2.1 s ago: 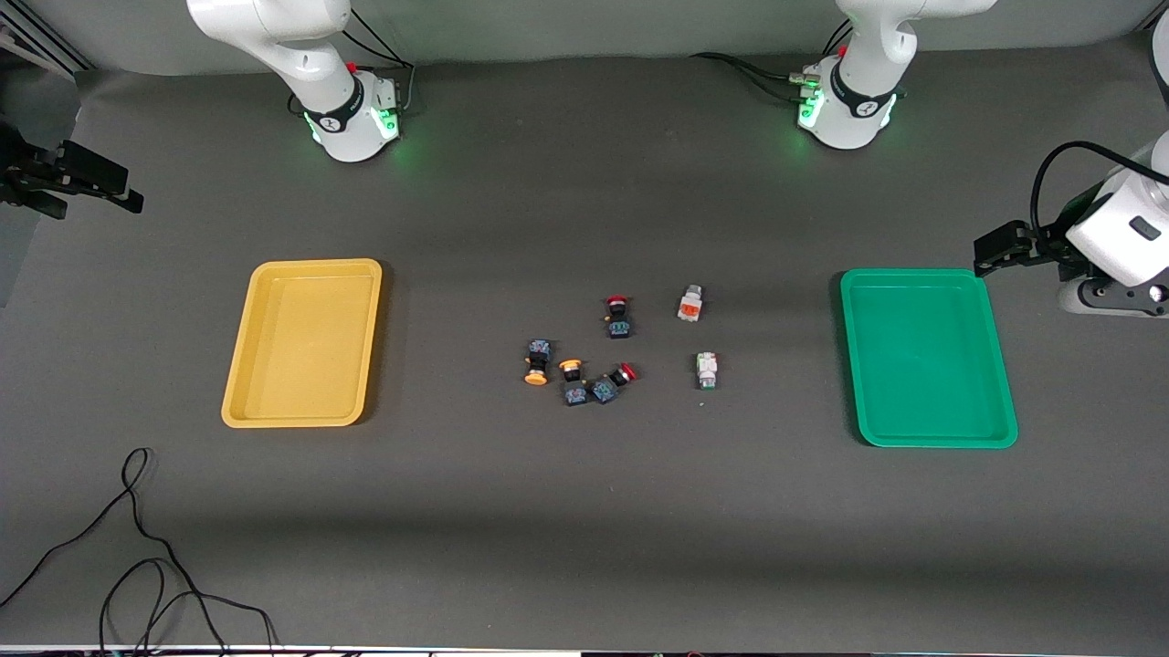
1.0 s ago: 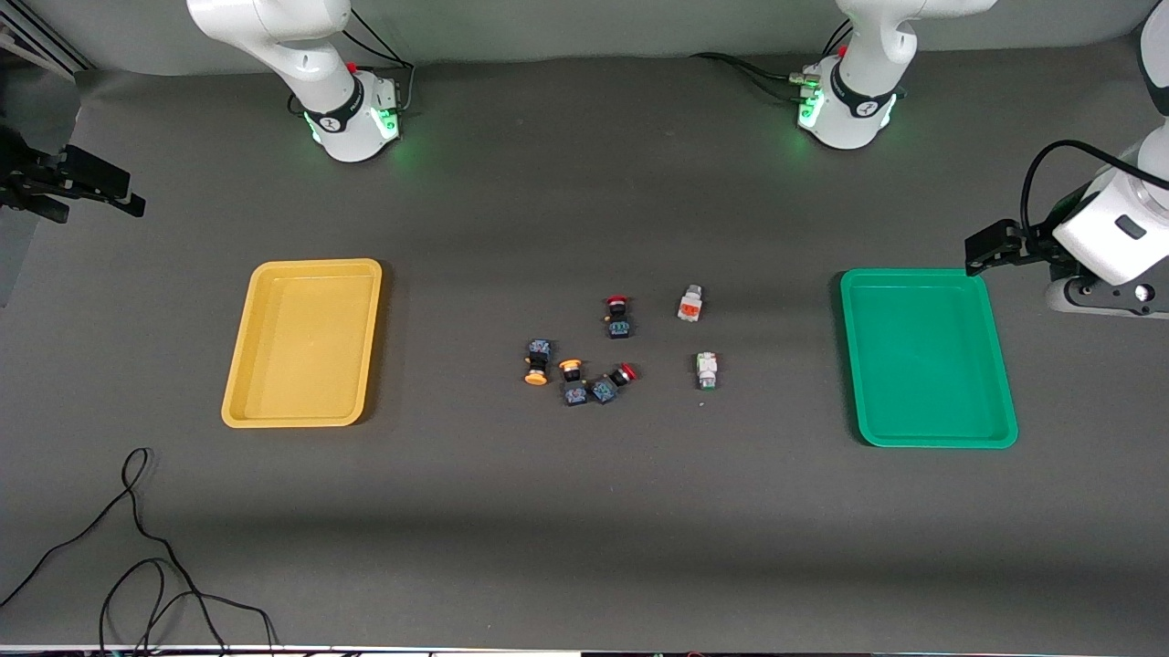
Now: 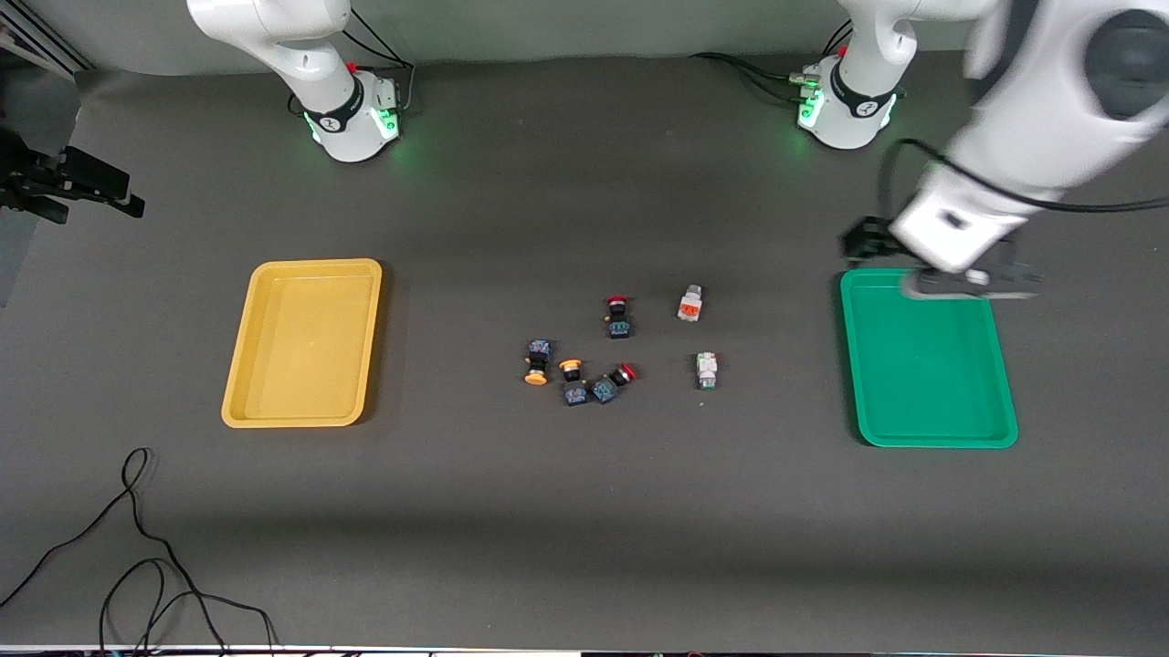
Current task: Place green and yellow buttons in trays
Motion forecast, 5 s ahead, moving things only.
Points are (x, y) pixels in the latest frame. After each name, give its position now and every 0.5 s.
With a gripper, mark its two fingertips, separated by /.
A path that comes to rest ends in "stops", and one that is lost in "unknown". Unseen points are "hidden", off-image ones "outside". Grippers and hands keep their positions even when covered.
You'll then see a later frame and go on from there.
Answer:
white button with orange base: (690, 303) (690, 303) (690, 303) (690, 303) hidden hidden hidden hidden hidden (919, 340) (923, 349)
robot's left gripper: (858, 263)/(929, 261) (706, 235)/(770, 233) (674, 231)/(733, 232) (665, 279)/(715, 280) (666, 301)/(712, 304) (670, 304)/(709, 308) (682, 311)/(702, 313) (705, 315)/(728, 313) (789, 327)/(815, 323) (930, 344)/(955, 341) (901, 355)/(923, 353)
robot's right gripper: (70, 216)/(140, 211) (68, 218)/(138, 213) (67, 218)/(137, 214) (65, 218)/(136, 214) (38, 216)/(108, 215) (42, 225)/(111, 227) (151, 273)/(217, 270) (299, 338)/(361, 339) (404, 374)/(458, 378) (480, 374)/(529, 378) (509, 373)/(553, 378)

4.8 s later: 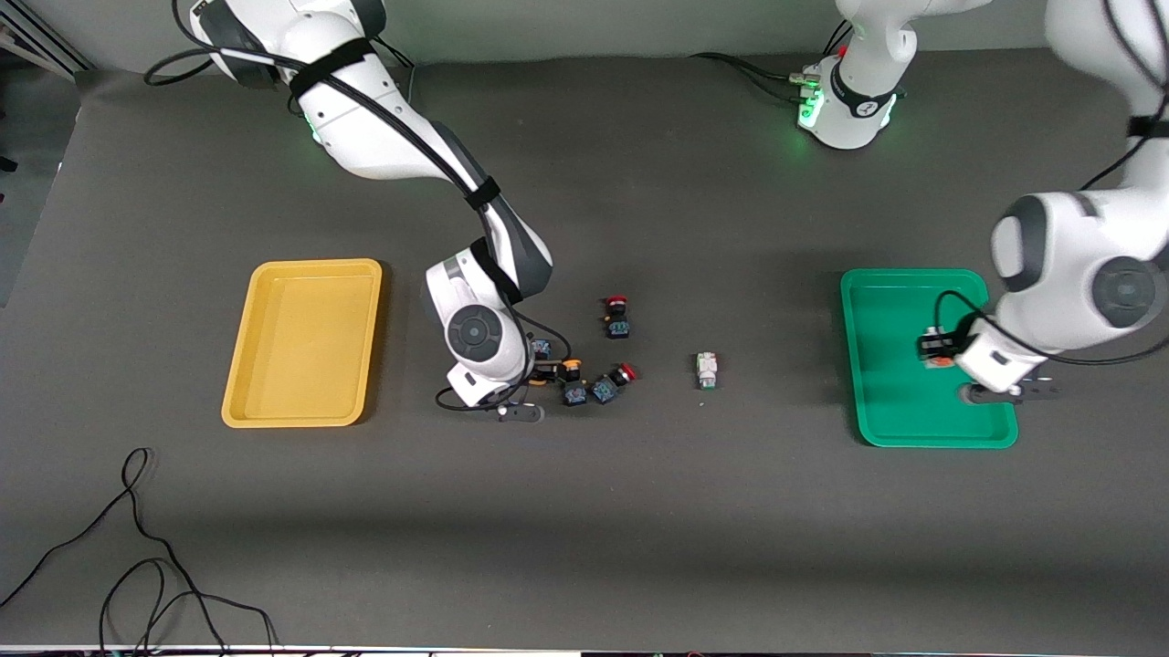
white button with orange base: (935, 349) (895, 349) stops
yellow-capped black button: (537, 361) (537, 361) (493, 369) (326, 359) (271, 356) (289, 360) (289, 360) (289, 360) hidden hidden (289, 360)
robot's left gripper: (922, 354)/(945, 352) (886, 352)/(907, 351) (877, 353)/(914, 352) (914, 354)/(967, 353) (952, 356)/(1014, 356) (791, 347)/(851, 349) (699, 343)/(755, 341) (683, 361)/(731, 360) (690, 359)/(723, 358) (700, 362)/(717, 361) (736, 371)/(754, 368)
robot's right gripper: (503, 374)/(550, 378) (522, 374)/(544, 378) (484, 381)/(501, 384) (308, 374)/(327, 372) (268, 372)/(285, 369) (283, 374)/(300, 372) (253, 376)/(296, 368) (259, 354)/(308, 348) (373, 359)/(429, 362) (488, 379)/(542, 382) (536, 385)/(585, 385)

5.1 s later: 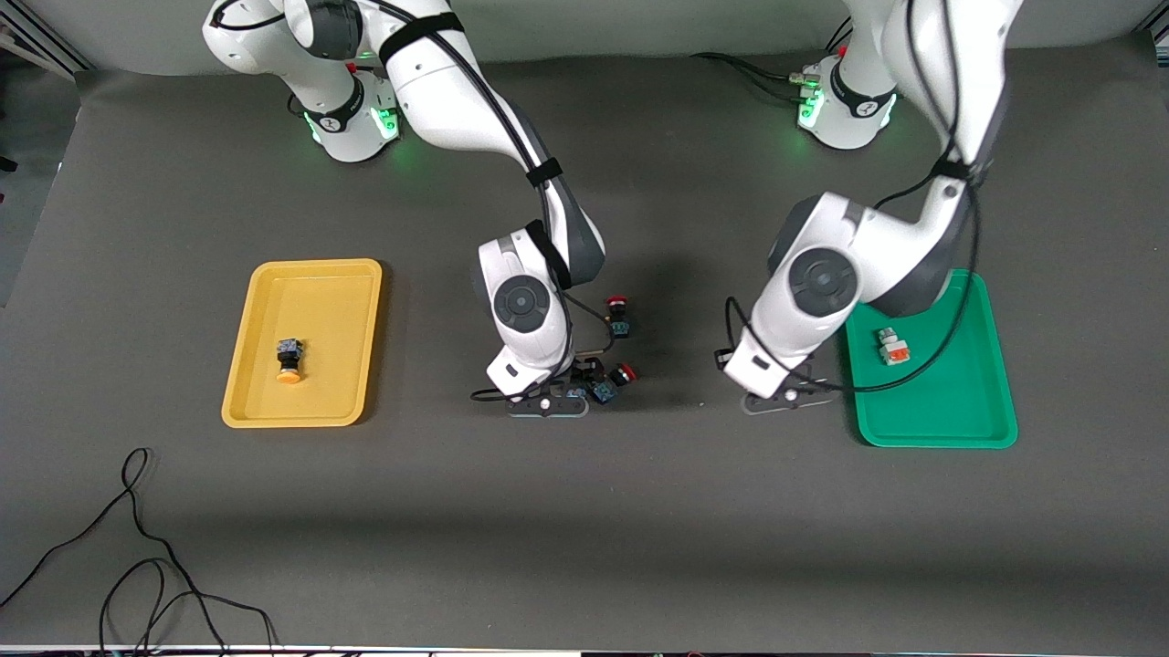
white and green button: hidden hidden (988, 361) (969, 356) (958, 353) stops
yellow-capped black button: (574, 381) (569, 381) (564, 381) (504, 381) (379, 372) (294, 366) (307, 371) (325, 372) stops
robot's left gripper: (740, 370)/(759, 366) (854, 353)/(874, 349) (994, 344)/(1015, 342) (942, 338)/(959, 338) (936, 339)/(965, 339) (970, 345)/(1026, 346) (1036, 322)/(1104, 324) (1031, 274)/(1105, 279) (974, 257)/(1051, 263) stops
robot's right gripper: (537, 384)/(585, 385) (544, 388)/(586, 388) (555, 392)/(572, 392) (528, 410)/(546, 411) (364, 383)/(385, 381) (285, 374)/(303, 371) (304, 379)/(321, 376) (323, 380)/(339, 377) (304, 381)/(334, 377) (198, 370)/(247, 363) (121, 337)/(182, 330)

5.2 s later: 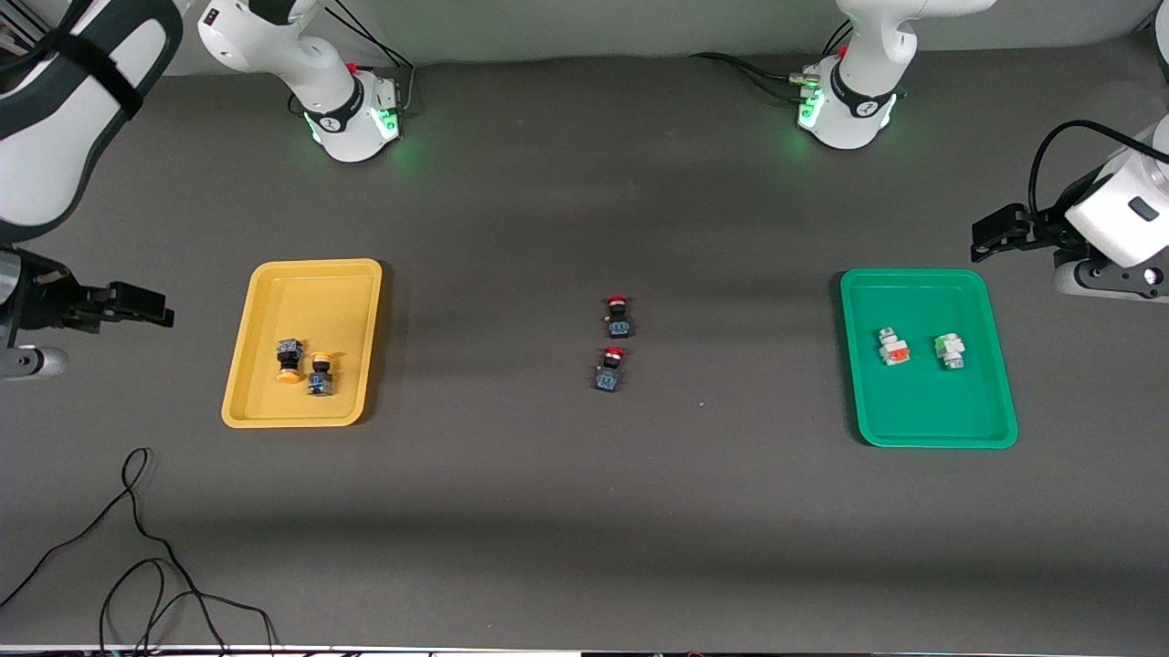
robot's right gripper: (99, 323)/(168, 319) (67, 284)/(133, 295) (64, 274)/(128, 286) stops

